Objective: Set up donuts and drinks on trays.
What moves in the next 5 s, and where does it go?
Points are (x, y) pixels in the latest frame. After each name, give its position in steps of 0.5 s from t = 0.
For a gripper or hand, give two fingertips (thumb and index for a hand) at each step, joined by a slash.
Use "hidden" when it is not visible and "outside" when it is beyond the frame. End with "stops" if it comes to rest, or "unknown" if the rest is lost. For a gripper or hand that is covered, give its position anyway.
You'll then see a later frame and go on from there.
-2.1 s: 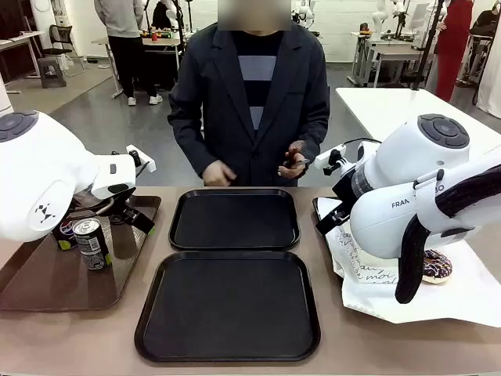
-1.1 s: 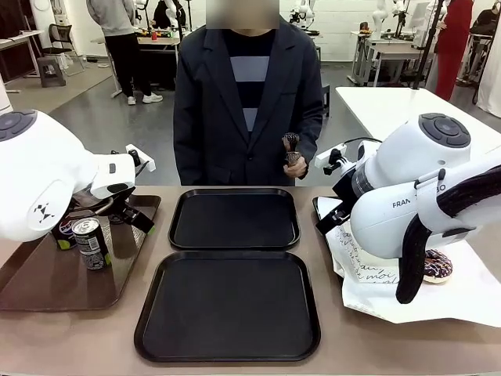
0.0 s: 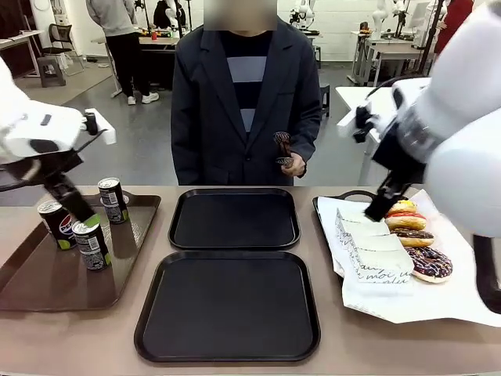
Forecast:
yellow frosted donut: (398, 210) (398, 210) (398, 210) (398, 210) (398, 210) (398, 210) (398, 210) (398, 210) (398, 188) (388, 166) (338, 166)
white paper sleeve with script: (361, 219) (361, 219) (361, 219) (361, 219) (361, 219) (361, 219) (361, 219) (361, 219) (361, 219) (361, 219) (319, 207)
metal tongs: (284, 150) (283, 154) (281, 156) (281, 157) (292, 159) (344, 166) (395, 174) (413, 183) (408, 177) (381, 164) (347, 162)
hand on the left: outside outside outside outside outside outside outside outside (246, 154)/(245, 163) (341, 204)/(342, 210) (301, 191)/(302, 199)
hand on the right: (290, 157)/(282, 168) (290, 157)/(282, 169) (290, 159)/(282, 172) (291, 159)/(283, 172) (300, 160)/(295, 172) (346, 163)/(352, 173) (391, 166)/(409, 174) (409, 175)/(425, 182) (403, 170)/(417, 175) (370, 161)/(382, 169) (344, 159)/(350, 167)
robot's left gripper: (95, 224)/(73, 198) (78, 226)/(57, 199) (51, 181)/(40, 189) outside outside stops
robot's right gripper: (394, 186)/(369, 218) (414, 181)/(386, 213) outside/(491, 200) outside outside outside outside stops

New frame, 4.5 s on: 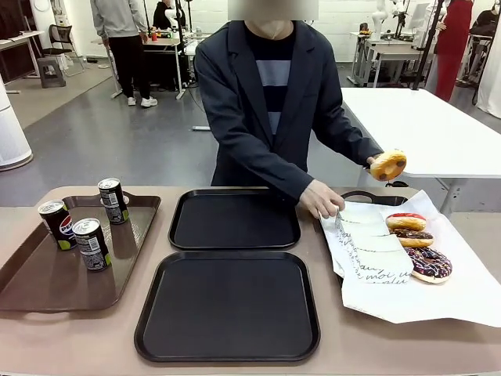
yellow frosted donut: (388, 166) (338, 166) (288, 166) (238, 165) (249, 185) (260, 206) (269, 222) stops
white paper sleeve with script: (361, 219) (319, 207) (277, 195) (236, 183) (247, 200) (259, 216) (268, 229) stops
metal tongs: (381, 164) (347, 162) (312, 160) (278, 158) (290, 152) (302, 146) (310, 142) (299, 142) (300, 146) (361, 159) (423, 175)
hand on the left: (341, 204)/(342, 210) (301, 191)/(302, 199) (262, 177)/(262, 189) (222, 164)/(222, 178) (225, 163)/(223, 174) (228, 161)/(224, 170) (230, 161)/(225, 167) outside outside outside outside
hand on the right: (370, 161)/(382, 169) (344, 159)/(350, 167) (317, 156)/(318, 166) (290, 154)/(286, 164) (297, 152)/(292, 163) (304, 151)/(297, 163) (307, 151)/(300, 163) (297, 151)/(289, 164) (301, 152)/(294, 166) (364, 153)/(370, 168) (423, 167)/(437, 179)
robot's left gripper: outside outside outside (31, 189)/(16, 212) (73, 213)/(38, 219) (101, 231)/(62, 228) (101, 232)/(61, 229) (102, 233)/(62, 231) (108, 238)/(68, 238) (103, 241)/(78, 241) (93, 241)/(86, 241)

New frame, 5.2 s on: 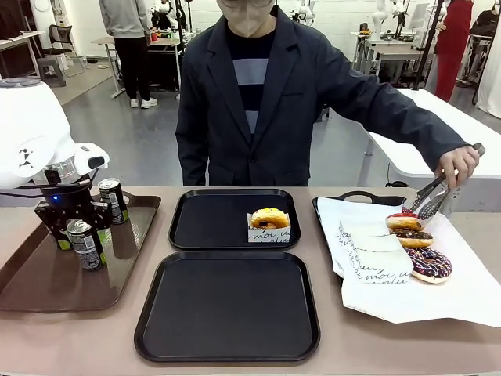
black Pepsi can: (87, 244) (73, 211) (66, 208) (77, 207) (157, 214) (189, 222) (122, 230) (69, 238) (80, 243) (110, 244) (118, 244)
red frosted donut: (406, 223) (403, 221) (401, 198) (384, 168) (370, 155) (341, 136) (279, 147) (230, 159) (242, 178) (268, 198) (268, 198)
white paper sleeve with script: (365, 234) (365, 234) (365, 234) (365, 234) (362, 233) (287, 171) (253, 173) (228, 176) (242, 187) (267, 205) (267, 205)
metal tongs: (440, 183) (438, 185) (420, 177) (387, 163) (376, 158) (355, 149) (309, 148) (274, 145) (287, 136) (321, 130) (314, 130)
hand on the left: outside (212, 177)/(207, 183) (252, 156)/(250, 163) (341, 206)/(343, 223) (342, 215)/(344, 230) (271, 160)/(273, 169) (239, 159)/(239, 170) (215, 161)/(213, 172) (227, 173)/(227, 184) (245, 188)/(245, 198) (218, 164)/(212, 172)
hand on the right: (438, 175)/(452, 187) (437, 176)/(449, 187) (422, 162)/(434, 170) (383, 159)/(395, 171) (375, 158)/(380, 169) (363, 147)/(359, 163) (318, 144)/(313, 156) (283, 141)/(279, 150) (293, 136)/(295, 147) (313, 129)/(321, 139) (306, 130)/(314, 142)
robot's left gripper: (93, 240)/(85, 240) (91, 209)/(64, 209) (83, 201)/(54, 201) (96, 201)/(68, 201) (173, 209)/(149, 209) (202, 220)/(180, 220) (114, 237)/(88, 228) (89, 236)/(61, 228) (96, 242)/(68, 234) (130, 241)/(105, 236) (134, 243)/(108, 238)

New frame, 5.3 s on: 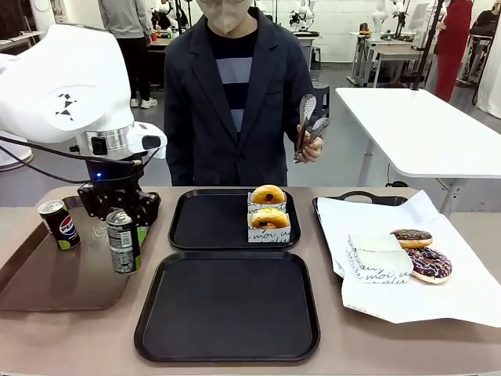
black Pepsi can: (124, 241) (173, 233) (204, 220) (212, 216) (214, 219) stops
chocolate frosted donut: (411, 239) (411, 239) (411, 239) (411, 239) (411, 239) (410, 239) (398, 227) (373, 197) (354, 172) (360, 168) (361, 162)
metal tongs: (308, 129) (303, 127) (308, 130) (367, 155) (422, 186) (428, 211) (408, 206) (374, 185) (348, 169) (351, 165) (350, 163)
hand on the left: outside outside outside outside outside outside outside outside (231, 179)/(226, 184) (304, 166)/(308, 178) (342, 225)/(347, 239)
hand on the right: (300, 128)/(308, 143) (294, 125)/(303, 140) (298, 129)/(308, 143) (357, 152)/(373, 162) (413, 177)/(437, 186) (425, 197)/(445, 207) (407, 192)/(423, 201) (370, 177)/(383, 185) (341, 164)/(352, 171) (344, 162)/(355, 168) (344, 160)/(354, 166)
robot's left gripper: (142, 239)/(117, 234) (189, 231)/(166, 229) (216, 219)/(195, 217) (226, 214)/(206, 212) (229, 218)/(208, 214) (232, 207)/(202, 200) (223, 200)/(186, 192) (175, 240)/(135, 230) (167, 245)/(127, 234) (163, 236)/(123, 228) (91, 183)/(49, 183)

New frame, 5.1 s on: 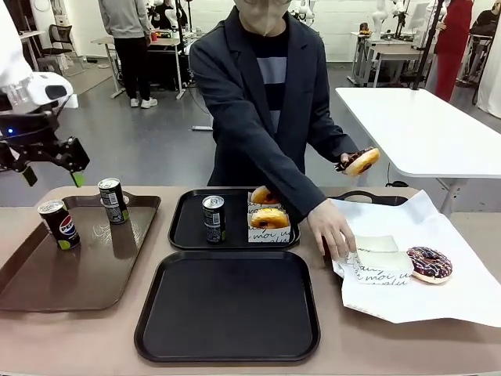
black Pepsi can: (59, 225) (59, 225) (59, 225) (59, 225) (59, 225) (59, 225) (60, 225) (61, 224) (50, 211) (32, 194) (28, 194)
chocolate frosted donut: (361, 161) (333, 145) (305, 128) (250, 137) (238, 139) (235, 140) (238, 157) (261, 239) (278, 295) (276, 308) (276, 309)
white paper sleeve with script: (371, 250) (299, 206) (228, 163) (234, 164) (235, 162) (234, 158) (239, 172) (261, 254) (278, 307) (277, 316) (277, 316)
metal tongs: (350, 162) (333, 152) (315, 141) (287, 138) (294, 136) (308, 134) (319, 133) (312, 138) (308, 139) (306, 138) (302, 138)
hand on the left: (350, 237)/(355, 251) (282, 192)/(283, 204) (214, 146)/(211, 158) (220, 150)/(218, 160) (219, 147)/(217, 156) (217, 143)/(215, 152) (218, 155)/(217, 166) (238, 231)/(236, 251) (251, 279)/(250, 303) (221, 236)/(217, 254) (186, 166)/(182, 174)
hand on the right: (344, 159)/(354, 166) (332, 151)/(334, 160) (321, 143)/(314, 154) (299, 134)/(293, 144) (300, 132)/(298, 144) (308, 132)/(309, 147) (312, 133)/(317, 150) (305, 137)/(312, 152) (300, 137)/(308, 150) (299, 138)/(306, 151) (295, 139)/(301, 155)
robot's left gripper: (82, 184)/(39, 183) (74, 196)/(33, 197) (74, 196)/(33, 197) (70, 201)/(29, 203) (70, 212)/(31, 213) (71, 218)/(37, 220) (70, 222)/(45, 223) (71, 221)/(48, 223) (63, 210)/(39, 211) (38, 185)/(9, 186) (39, 187)/(10, 188)

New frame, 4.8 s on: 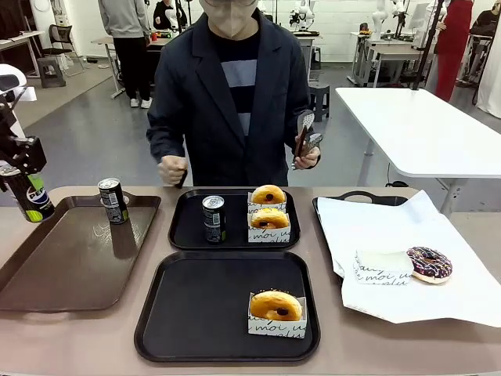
black Pepsi can: (27, 194) (28, 194) (45, 206) (78, 226) (131, 232) (137, 233) (139, 236) (167, 249) (205, 247) (205, 251) (195, 263)
dark donut with colorful sprinkles: (427, 264) (427, 264) (427, 264) (427, 264) (427, 264) (427, 264) (427, 264) (427, 264) (429, 266) (432, 271) (362, 175)
white paper sleeve with script: (383, 267) (383, 267) (383, 267) (383, 267) (383, 267) (383, 267) (344, 206) (222, 142) (219, 133) (221, 136) (225, 146)
metal tongs: (305, 139) (297, 137) (297, 138) (310, 140) (332, 142) (342, 142) (356, 154) (393, 200) (406, 222) (416, 235) (362, 168)
hand on the left: (186, 166)/(182, 174) outside outside (226, 146)/(225, 154) (337, 201)/(343, 211) (364, 258)/(369, 274) (322, 188)/(325, 203) (203, 128)/(206, 139) outside outside (208, 132)/(211, 146)
hand on the right: (298, 139)/(305, 155) (290, 139)/(296, 155) (290, 139)/(297, 156) (303, 140)/(308, 156) (322, 141)/(329, 153) (333, 140)/(339, 153) (344, 146)/(350, 157) (375, 186)/(389, 195) (387, 205)/(407, 210) (397, 211)/(411, 219) (355, 161)/(372, 169)
robot's left gripper: (38, 188)/(9, 189) (39, 187)/(10, 189) (55, 201)/(29, 200) (84, 223)/(59, 219) (138, 230)/(113, 225) (147, 232)/(123, 227) (150, 235)/(126, 230) (179, 249)/(156, 242) (215, 247)/(193, 241) (215, 250)/(193, 244) (206, 261)/(184, 255)

